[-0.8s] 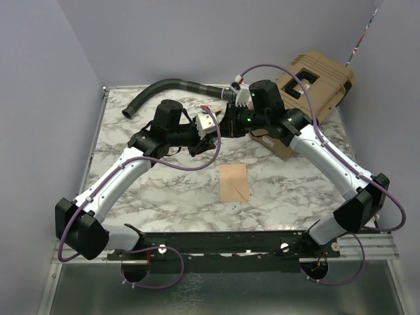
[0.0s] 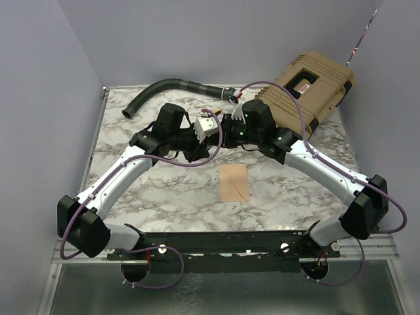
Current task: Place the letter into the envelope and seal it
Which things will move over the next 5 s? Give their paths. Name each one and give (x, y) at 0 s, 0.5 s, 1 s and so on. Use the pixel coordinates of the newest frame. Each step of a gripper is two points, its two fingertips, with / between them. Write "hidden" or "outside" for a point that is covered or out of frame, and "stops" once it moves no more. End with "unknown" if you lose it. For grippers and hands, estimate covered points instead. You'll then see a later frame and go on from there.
robot's left gripper: (210, 151)/(212, 154) (211, 138)/(213, 142) (215, 135)/(216, 139) (214, 138)/(215, 142) (211, 136)/(213, 140) (212, 139)/(214, 142) (214, 149)/(217, 149) (220, 143)/(224, 141) (214, 144)/(224, 139) (162, 122)/(186, 116) (101, 149)/(130, 140)
robot's right gripper: (207, 145)/(208, 145) (207, 132)/(208, 132) (208, 133)/(216, 131) (210, 136)/(213, 135) (209, 132)/(212, 132) (214, 112)/(228, 111) (237, 135)/(249, 137) (245, 150)/(256, 153) (249, 153)/(261, 157) (267, 160)/(283, 167) (297, 151)/(321, 164)

